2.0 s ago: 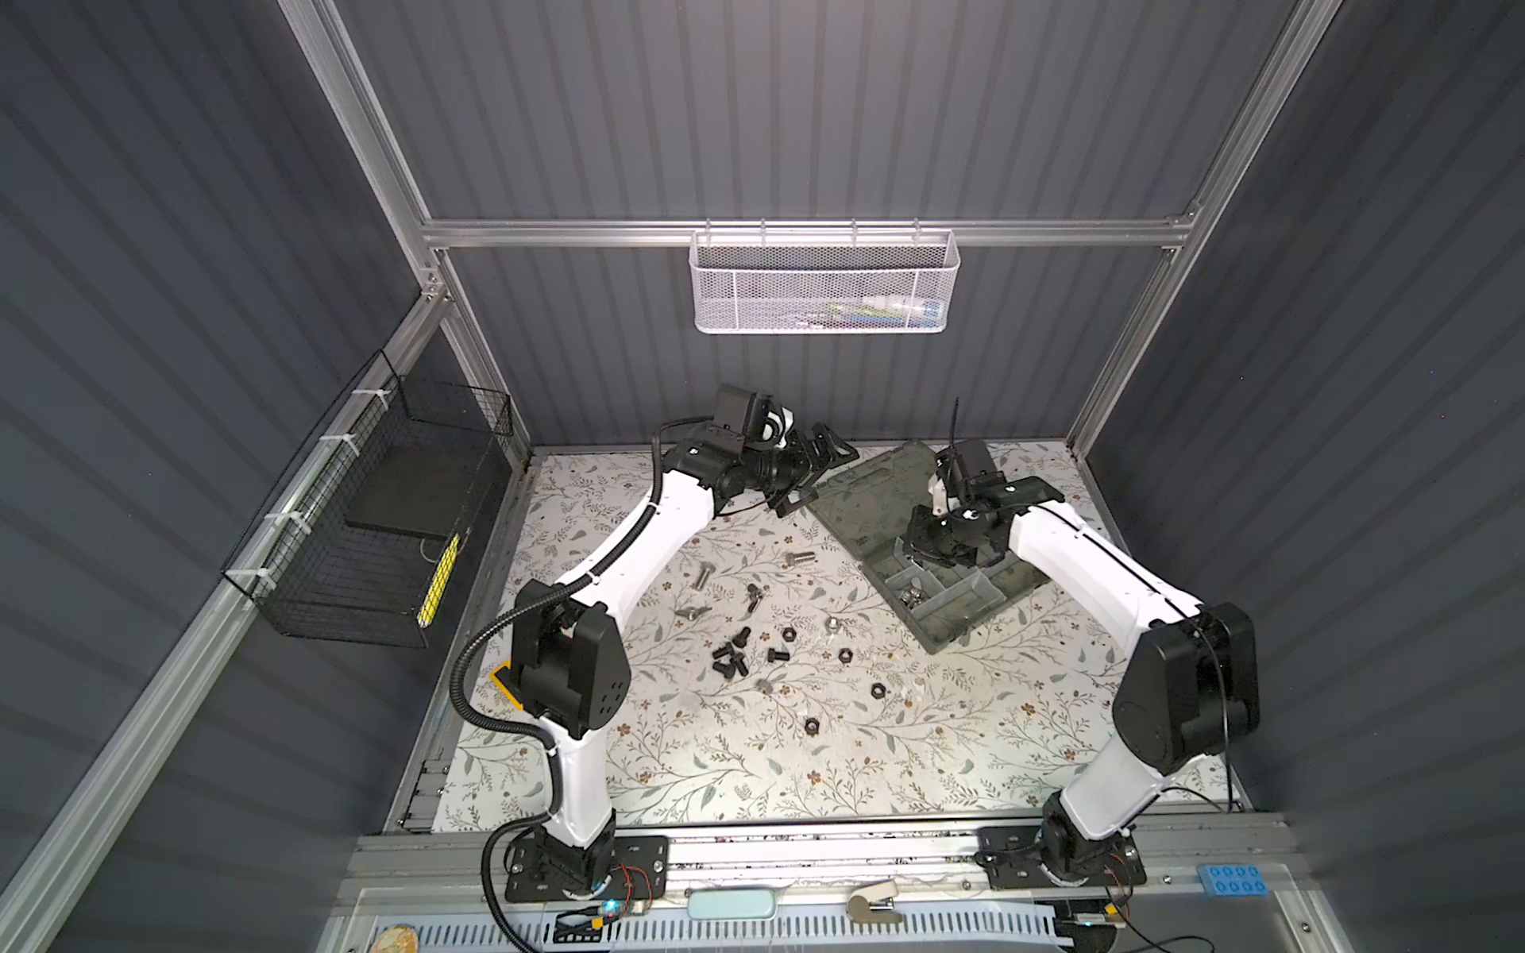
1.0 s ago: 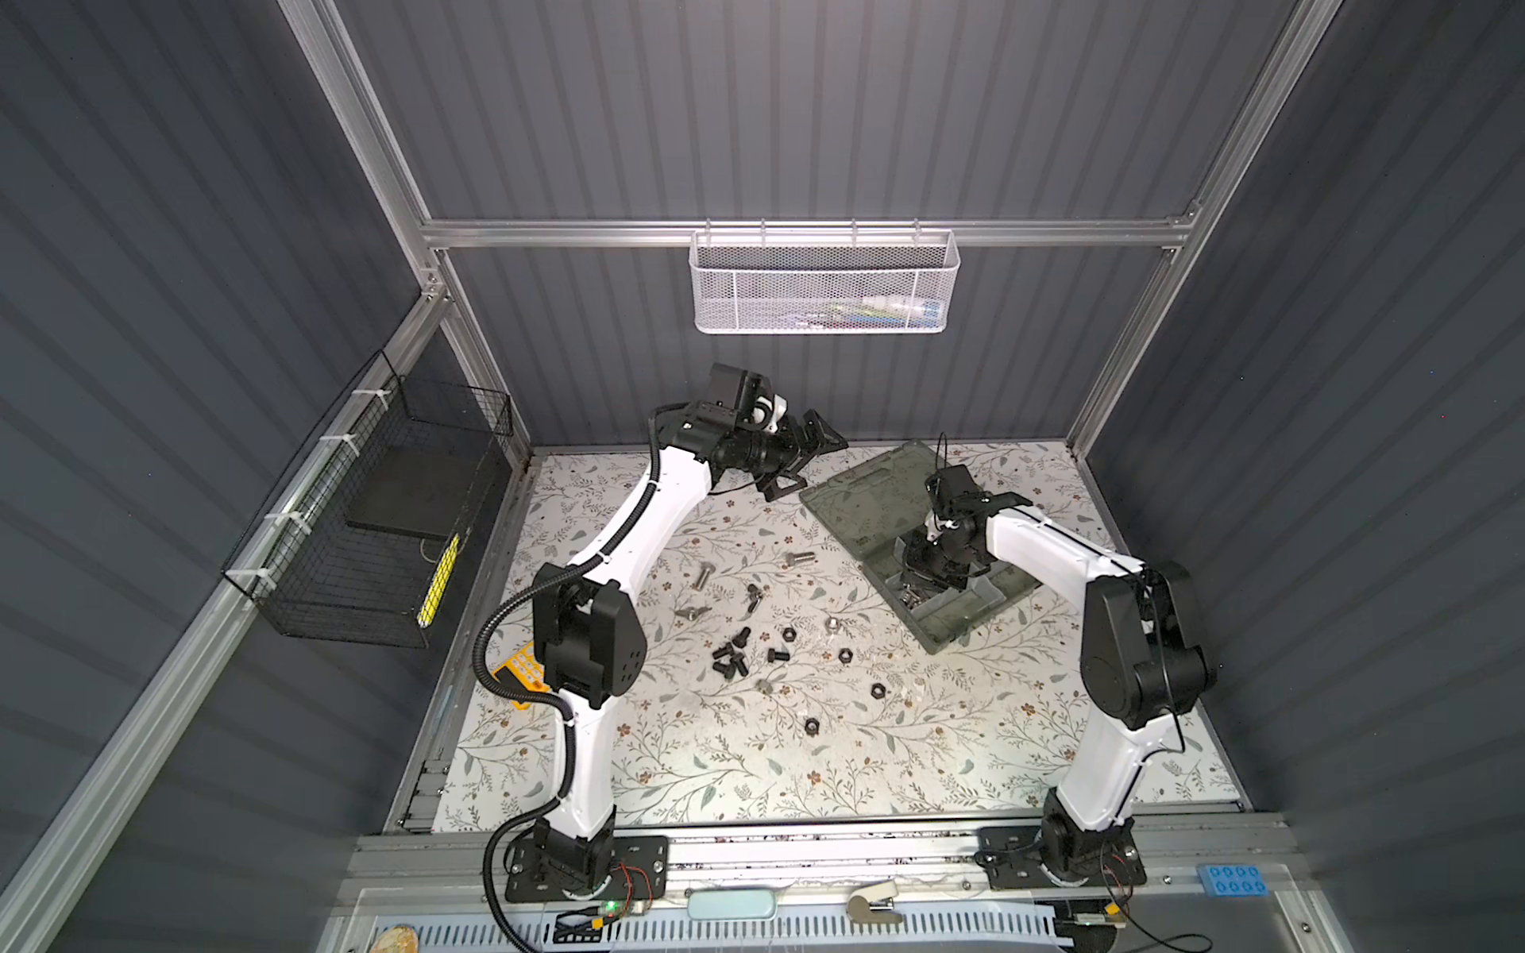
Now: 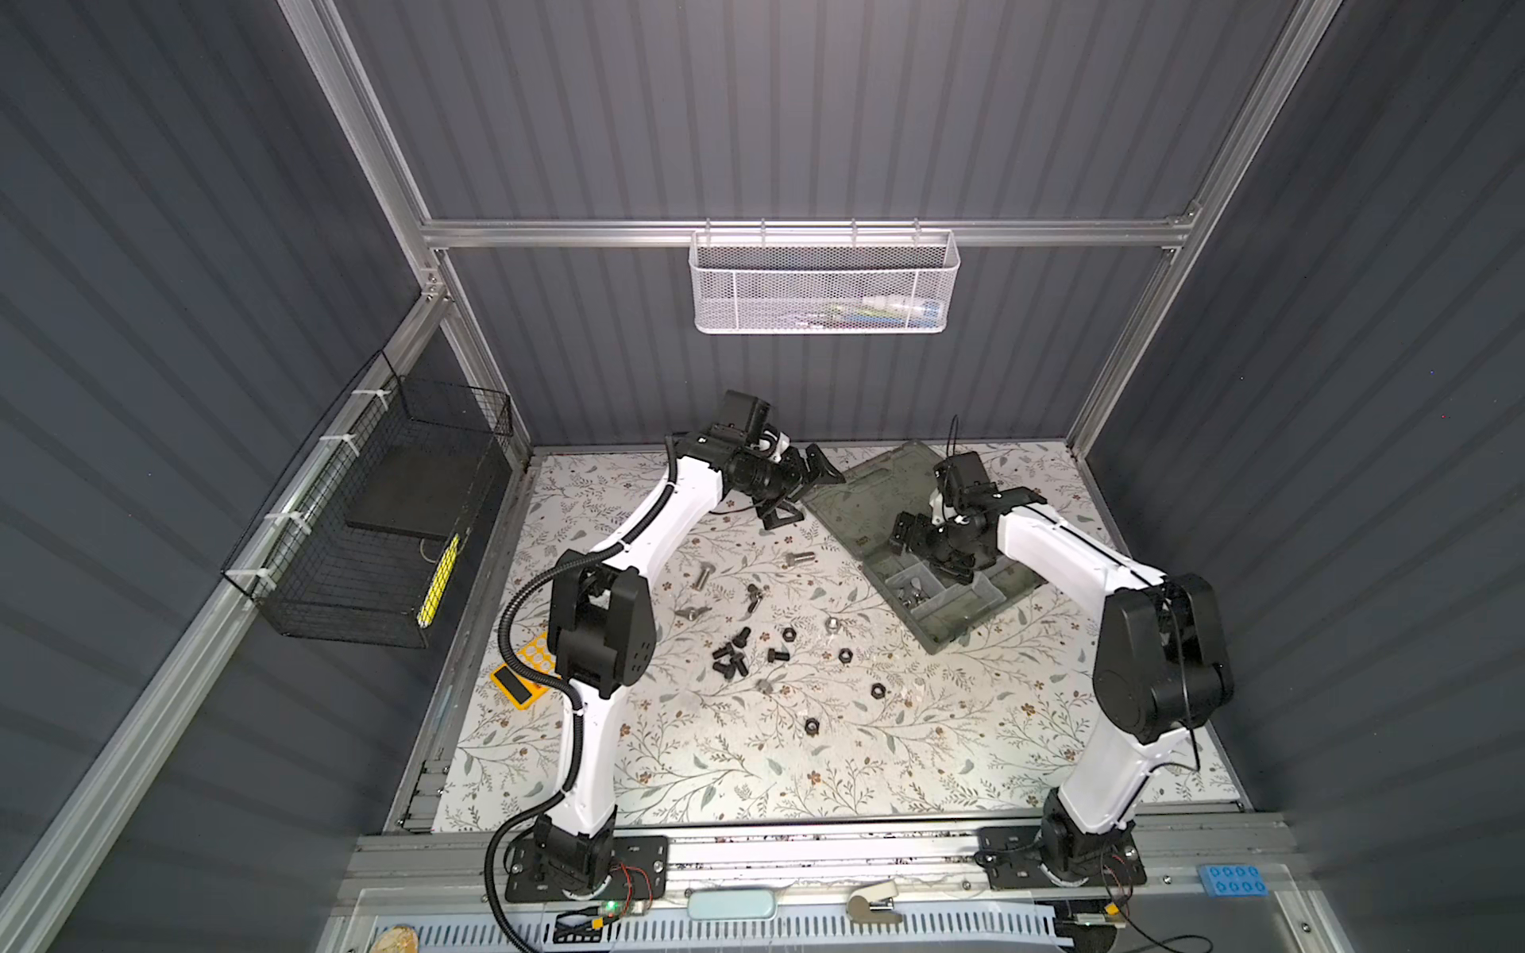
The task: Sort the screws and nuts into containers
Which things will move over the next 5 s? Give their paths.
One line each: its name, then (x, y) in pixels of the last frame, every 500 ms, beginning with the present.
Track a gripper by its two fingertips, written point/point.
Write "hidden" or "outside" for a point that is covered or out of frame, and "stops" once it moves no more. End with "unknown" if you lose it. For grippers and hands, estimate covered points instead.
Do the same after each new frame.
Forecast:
robot's left gripper: (804, 515)/(843, 480) (773, 541)/(819, 515) (742, 600)/(788, 584) (745, 594)/(773, 587) (749, 589)/(773, 583) (744, 597)/(767, 590) (755, 598)/(772, 594) (758, 598)/(767, 596) (770, 610)/(780, 609) (777, 606)/(787, 605) (821, 557)/(831, 557)
robot's right gripper: (885, 549)/(933, 570) (861, 545)/(912, 557) (828, 576)/(880, 577) (811, 598)/(862, 592) (806, 603)/(856, 596) (809, 601)/(860, 594) (813, 602)/(864, 596) (815, 598)/(866, 593) (835, 590)/(888, 588) (857, 577)/(909, 580) (895, 566)/(948, 577)

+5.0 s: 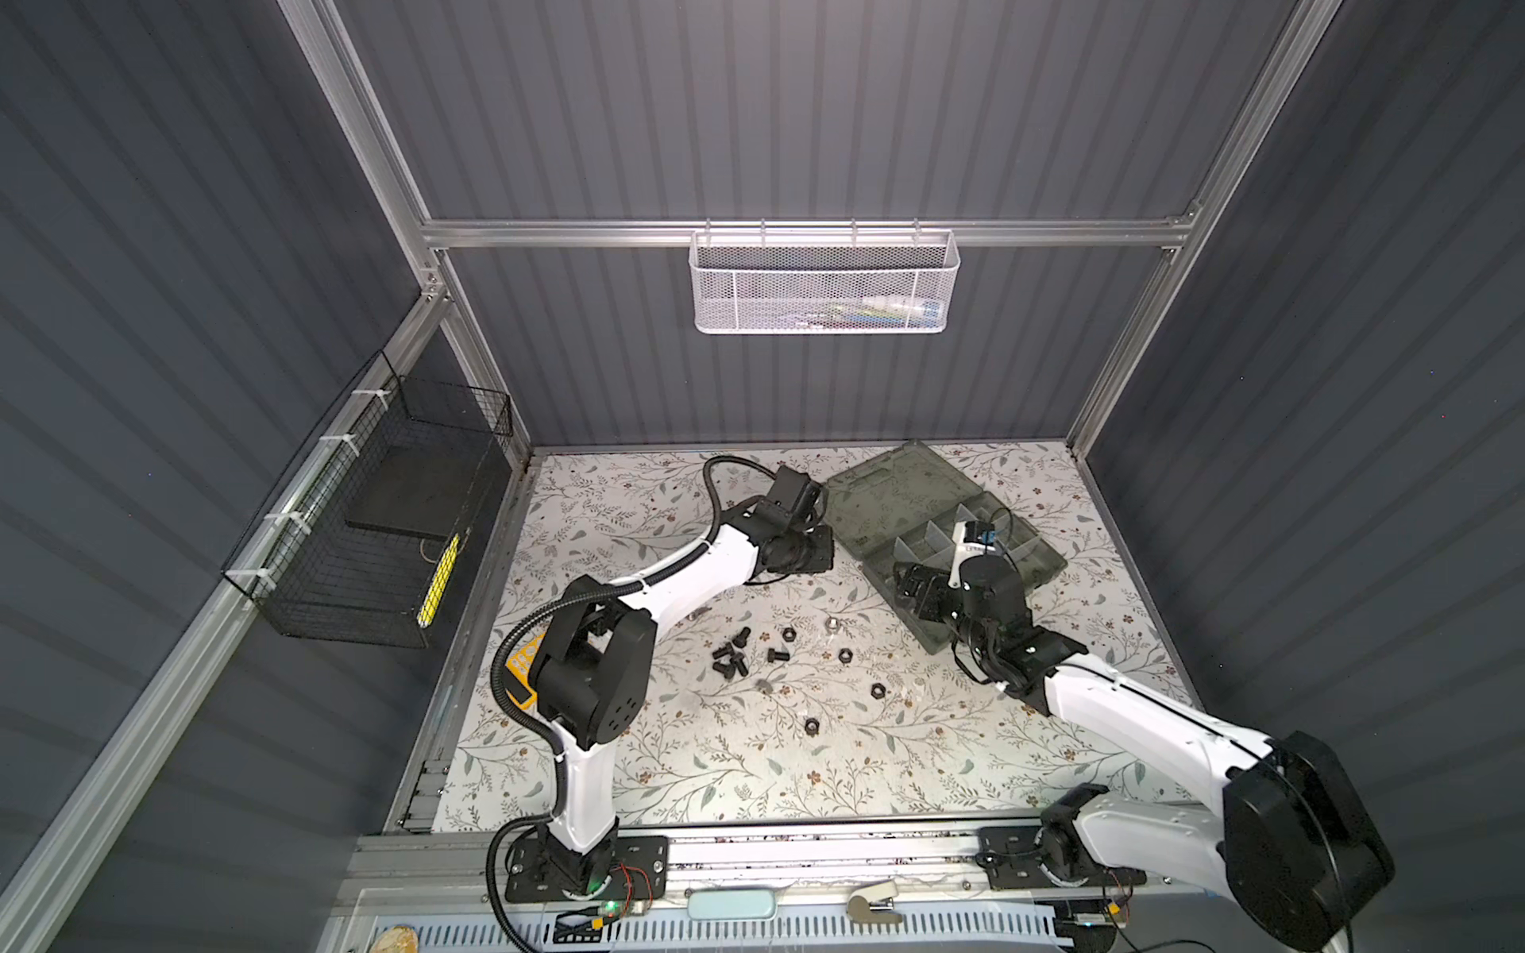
robot's left gripper: (821, 557)/(831, 557) (897, 571)/(907, 571) (919, 577)/(929, 578) (913, 582)/(934, 582) (899, 568)/(936, 571) (819, 530)/(875, 531) (691, 602)/(746, 589) (662, 622)/(714, 603) (669, 610)/(720, 591) (692, 609)/(744, 595) (712, 614)/(763, 602)
robot's right gripper: (895, 566)/(948, 577) (937, 560)/(989, 580) (955, 559)/(1005, 584) (956, 559)/(1006, 584) (958, 559)/(1007, 584) (943, 560)/(991, 582) (832, 583)/(883, 577) (808, 601)/(856, 587) stops

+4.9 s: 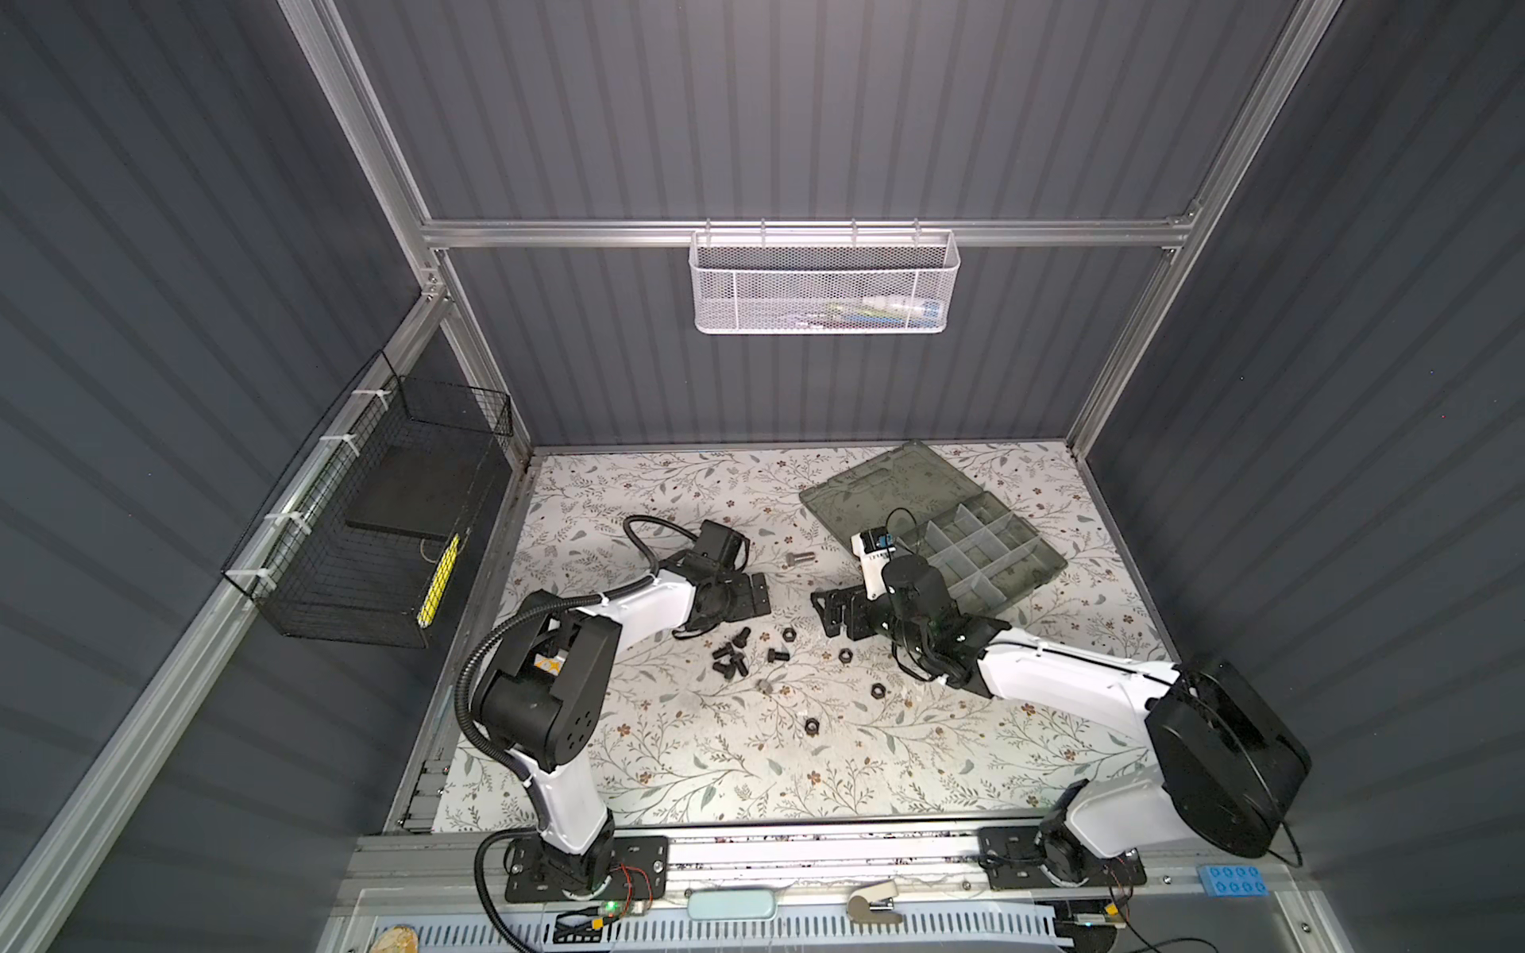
robot's left gripper: (712, 613)/(764, 601) (704, 620)/(740, 615) (711, 623)/(726, 622) (718, 622)/(727, 621) (735, 612)/(745, 610) (804, 578)/(813, 578) (884, 565)/(893, 565) (911, 576)/(919, 576) (904, 580)/(930, 578) (874, 557)/(927, 558) (776, 557)/(831, 552)
robot's right gripper: (812, 597)/(862, 584) (813, 596)/(863, 583) (814, 594)/(864, 582) (818, 592)/(869, 581) (849, 579)/(904, 572) (904, 561)/(961, 567) (942, 554)/(997, 569) (955, 554)/(1010, 572) (954, 554)/(1008, 573) (954, 554)/(1009, 573) (933, 562)/(988, 576)

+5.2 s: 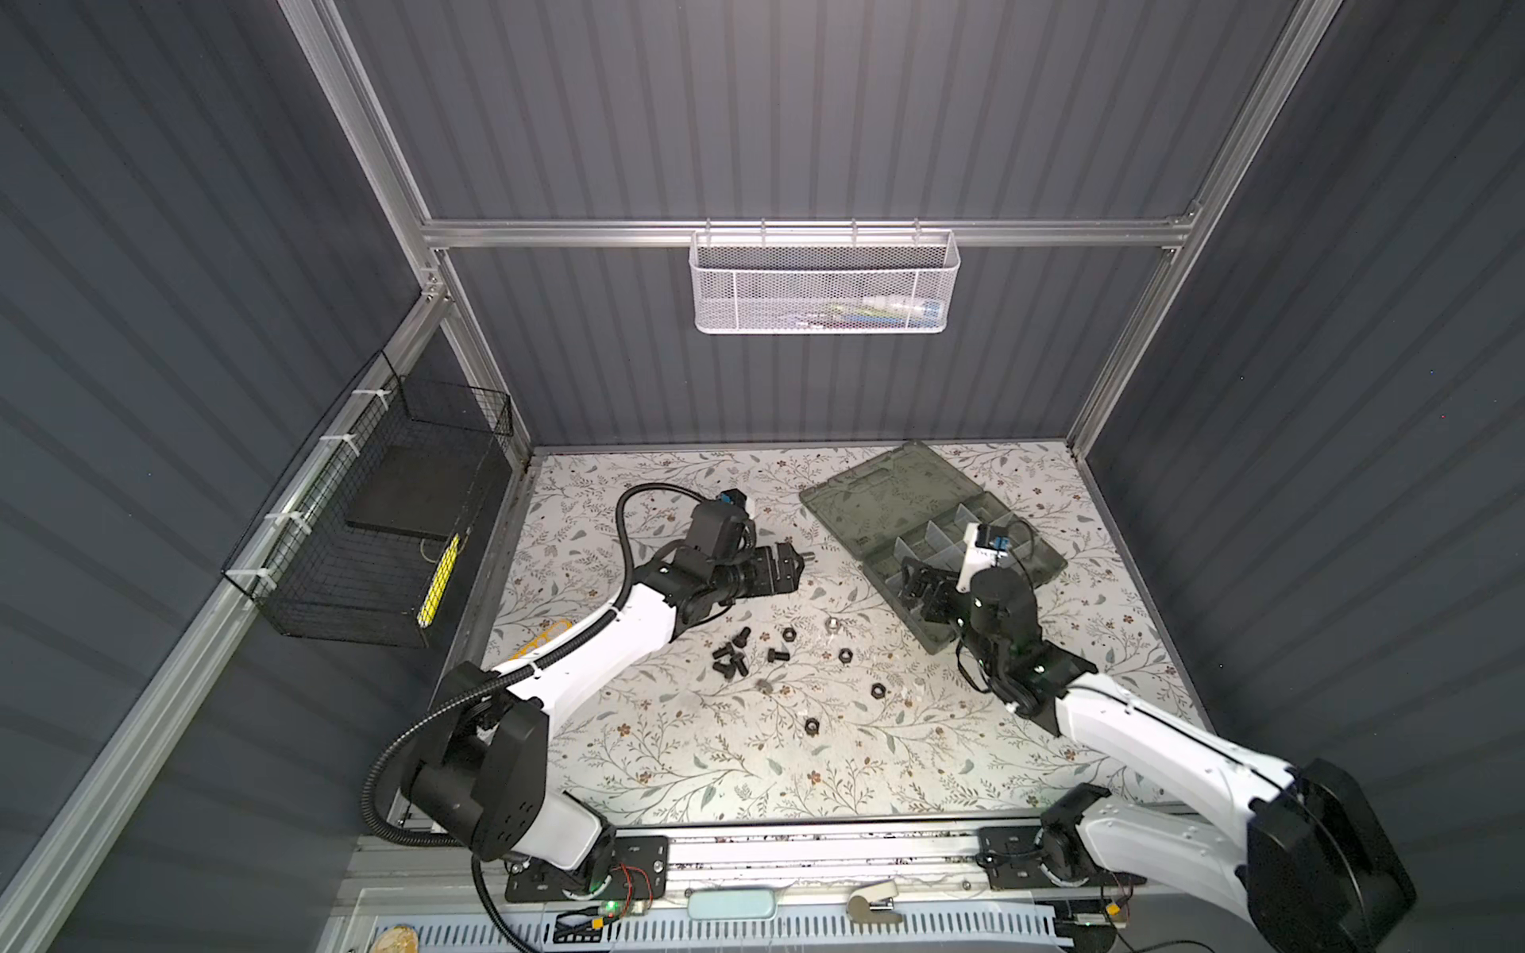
robot's left gripper: (747, 571)/(800, 564) (699, 602)/(745, 586) (708, 610)/(752, 600) (717, 611)/(758, 604) (722, 609)/(760, 602) (722, 608)/(761, 601) (723, 607)/(761, 601) (727, 608)/(764, 601) (769, 568)/(810, 569) (781, 582)/(820, 583) (781, 581)/(821, 583)
robot's right gripper: (903, 560)/(958, 569) (831, 588)/(877, 581) (825, 617)/(867, 609) (826, 646)/(862, 639) (833, 652)/(859, 647) (836, 655)/(856, 650) (839, 655)/(853, 652) (847, 651)/(861, 648) (905, 579)/(920, 579) (948, 560)/(962, 562) (945, 568)/(958, 571)

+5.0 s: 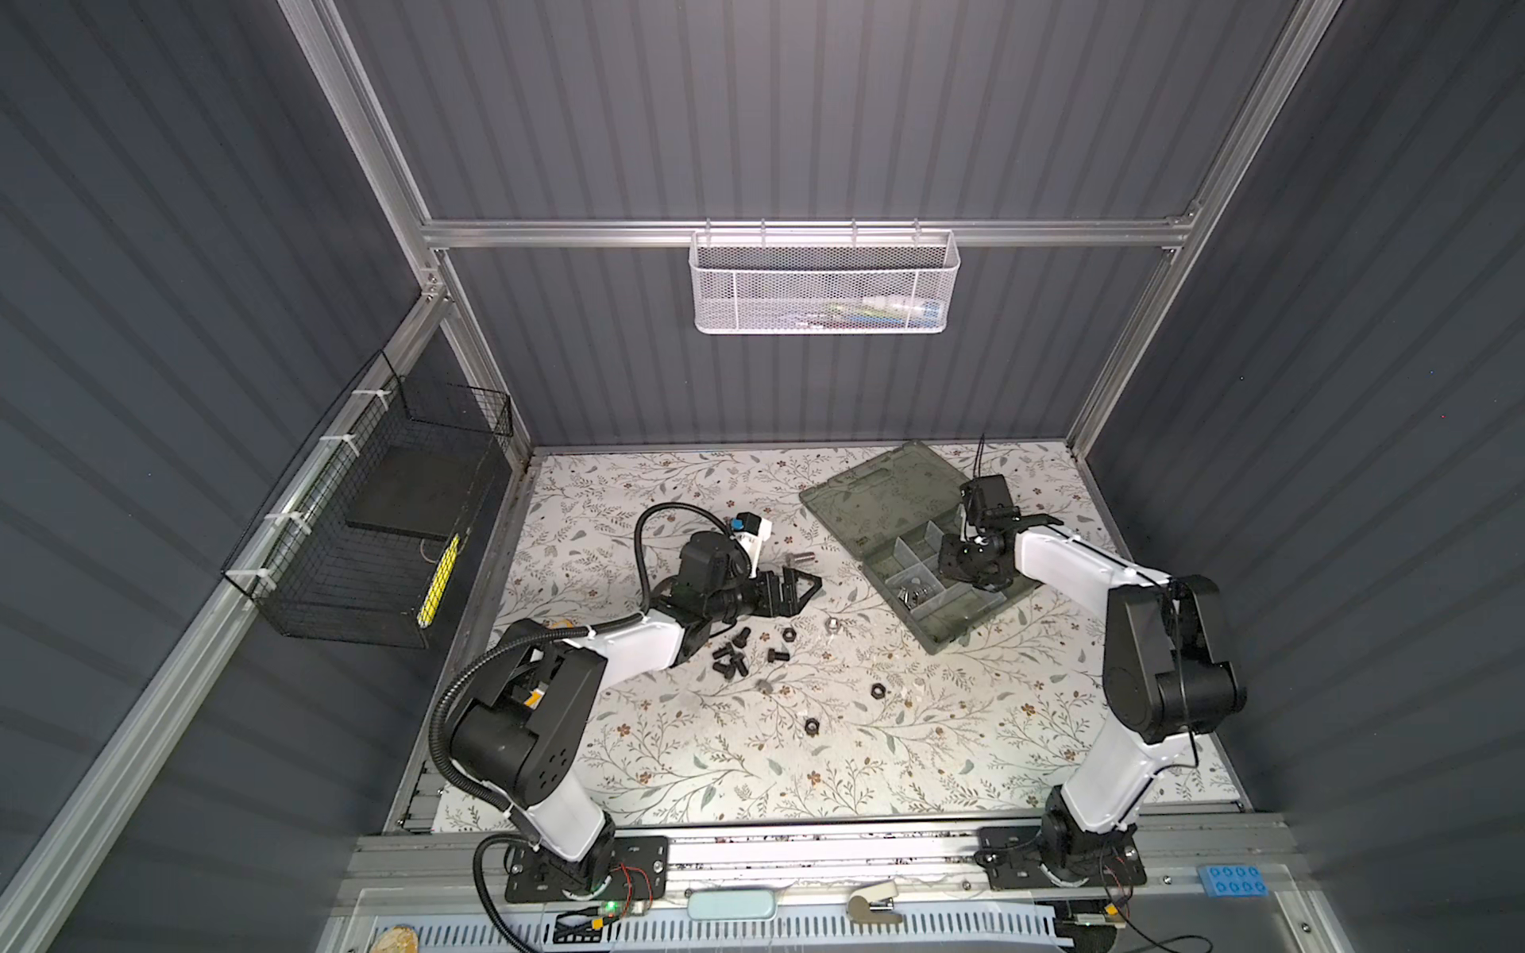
robot's left gripper: (781, 581)/(821, 583) (781, 581)/(821, 583) (781, 581)/(821, 583) (778, 575)/(818, 578) (762, 610)/(803, 607) (764, 619)/(804, 613) (768, 623)/(808, 618) (767, 623)/(807, 618) (767, 625)/(808, 620) (792, 593)/(834, 589) (842, 585)/(887, 588)
robot's right gripper: (946, 568)/(959, 571) (942, 567)/(956, 570) (935, 563)/(961, 568) (907, 554)/(964, 561) (866, 608)/(923, 601) (865, 673)/(903, 664) (866, 698)/(895, 691) (868, 691)/(884, 688) (867, 677)/(880, 675) (902, 603)/(916, 603) (941, 564)/(954, 566)

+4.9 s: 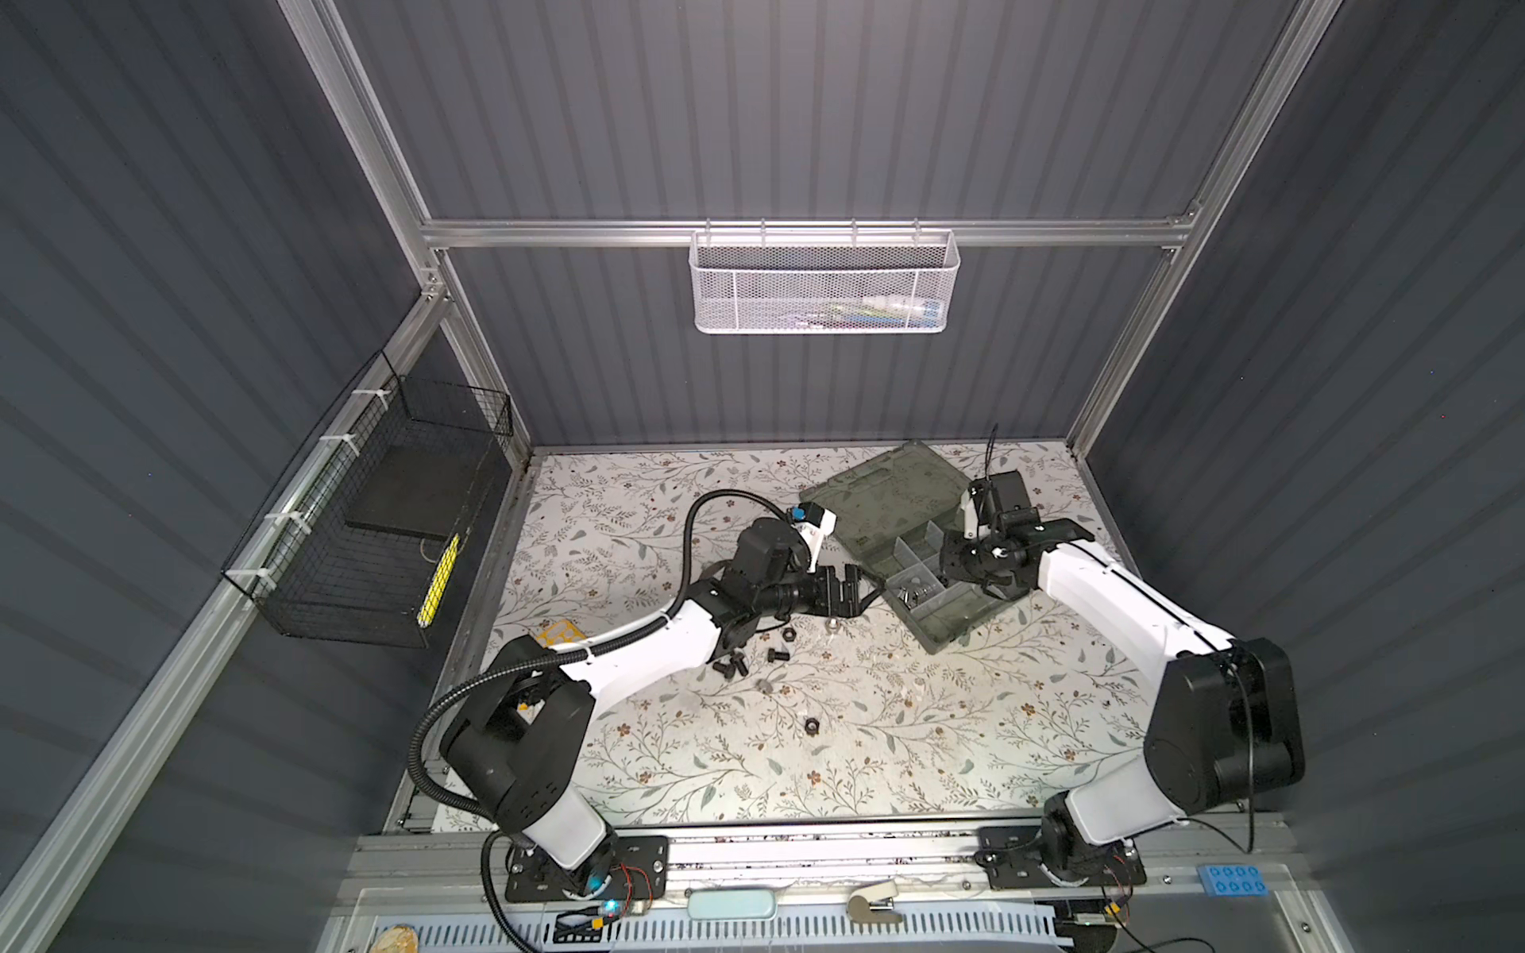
robot's left gripper: (839, 583)/(884, 586) (841, 597)/(888, 602) (837, 602)/(885, 608) (821, 608)/(872, 616) (791, 622)/(846, 633) (772, 643)/(826, 654) (786, 681)/(830, 698) (802, 704)/(834, 719) (798, 712)/(825, 724) (801, 718)/(823, 728) (804, 725)/(819, 731)
robot's right gripper: (941, 563)/(954, 565) (943, 563)/(957, 567) (936, 561)/(959, 567) (931, 551)/(964, 562) (898, 572)/(948, 579) stops

